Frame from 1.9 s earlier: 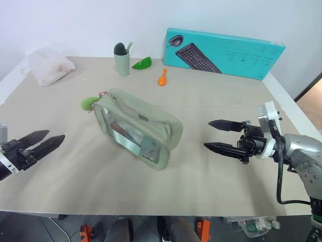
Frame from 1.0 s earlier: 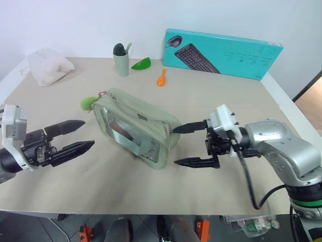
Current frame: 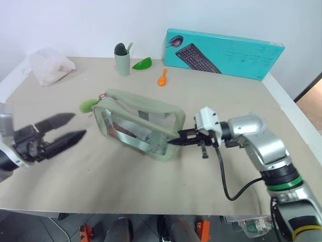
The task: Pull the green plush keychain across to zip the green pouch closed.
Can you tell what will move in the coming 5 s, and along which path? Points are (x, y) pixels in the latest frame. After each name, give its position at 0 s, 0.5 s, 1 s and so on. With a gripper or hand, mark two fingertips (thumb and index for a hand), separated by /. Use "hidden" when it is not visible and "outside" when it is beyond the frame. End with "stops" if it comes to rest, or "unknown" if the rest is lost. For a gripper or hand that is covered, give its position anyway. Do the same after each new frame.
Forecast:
green zip pouch with clear window: (139, 125) (149, 123) (150, 115) (143, 132) stops
green plush ring keychain: (89, 105) (99, 111) (96, 101) (89, 125) (93, 126) (94, 127) (93, 127) (93, 129) (92, 128) (92, 128) (92, 125)
left gripper: (75, 114)/(87, 131) (58, 99)/(68, 108) (59, 98)/(68, 106) (61, 96)/(70, 104) (64, 96)/(73, 104) (82, 112)/(90, 127) (96, 114)/(101, 135) (88, 112)/(95, 130) (82, 121)/(90, 137) (89, 126)/(94, 136) (91, 122)/(93, 125)
right gripper: (171, 137)/(167, 142) (186, 129)/(183, 134) (189, 116)/(186, 120) (183, 132)/(180, 138) (185, 117)/(186, 133) (193, 116)/(194, 136) (194, 121)/(193, 142) (189, 133)/(187, 140) (187, 133)/(185, 137) stops

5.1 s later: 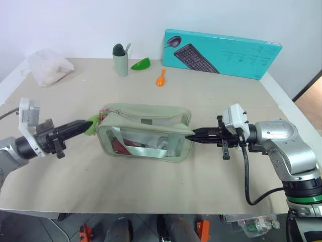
green plush ring keychain: (92, 124) (119, 102) (129, 106) (128, 106) (128, 106) (128, 108) (127, 109) (128, 113) (122, 114) (115, 109) (115, 109)
left gripper: (91, 121)/(93, 123) (113, 97)/(116, 100) (123, 92)/(129, 105) (84, 110)/(91, 121) (103, 127)/(110, 136) (106, 129)/(111, 134) (108, 132)/(111, 133) (110, 134)/(113, 135) stops
right gripper: (187, 134)/(185, 137) (187, 132)/(185, 136) (186, 132)/(184, 136) (186, 131)/(184, 135) (186, 131)/(183, 135) (196, 106)/(193, 121) (195, 79)/(191, 104) (156, 93)/(157, 118) (125, 101)/(130, 125) (123, 110)/(124, 112) (129, 98)/(132, 115)

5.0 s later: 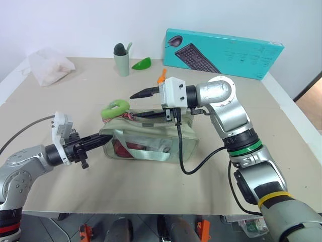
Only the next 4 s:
green plush ring keychain: (115, 109) (115, 109) (115, 109) (115, 109) (115, 109) (157, 101) (204, 109) (203, 139) hidden
left gripper: (110, 135)/(113, 136) (110, 135)/(113, 136) (110, 135)/(113, 136) (110, 135)/(113, 136) (110, 135)/(113, 136) (110, 135)/(113, 136) (114, 137)/(118, 138) (112, 129)/(117, 133) (109, 123)/(116, 130)
right gripper: (129, 98)/(132, 115) (120, 98)/(124, 119) (114, 101)/(119, 119) (117, 105)/(120, 116) (120, 108)/(122, 114) (162, 100)/(163, 106) (209, 110)/(209, 115) (202, 125)/(199, 136) (205, 107)/(198, 129)
human hand: outside outside outside outside outside (242, 238)/(238, 240) (226, 227)/(222, 231) (220, 220)/(216, 225) outside

